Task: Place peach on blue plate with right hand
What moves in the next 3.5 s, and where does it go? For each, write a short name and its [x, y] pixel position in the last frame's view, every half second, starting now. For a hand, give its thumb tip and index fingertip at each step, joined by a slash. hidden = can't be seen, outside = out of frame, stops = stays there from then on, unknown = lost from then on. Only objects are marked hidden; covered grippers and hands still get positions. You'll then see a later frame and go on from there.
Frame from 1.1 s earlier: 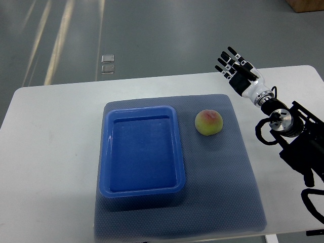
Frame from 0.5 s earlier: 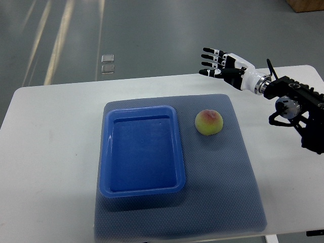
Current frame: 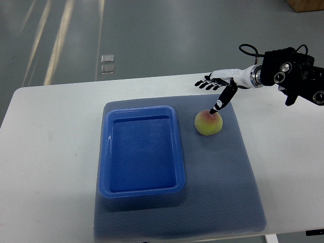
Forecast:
yellow-red peach: [209, 123] [209, 123] [208, 118] [195, 107] [145, 129] [141, 140] stops
black and white robot hand: [211, 112]/[195, 85] [210, 128]/[194, 101] [209, 130]/[194, 106] [196, 119]/[182, 99] [147, 141]/[131, 121] [144, 152]/[127, 133] [167, 110]/[154, 87] [185, 71]/[185, 57]

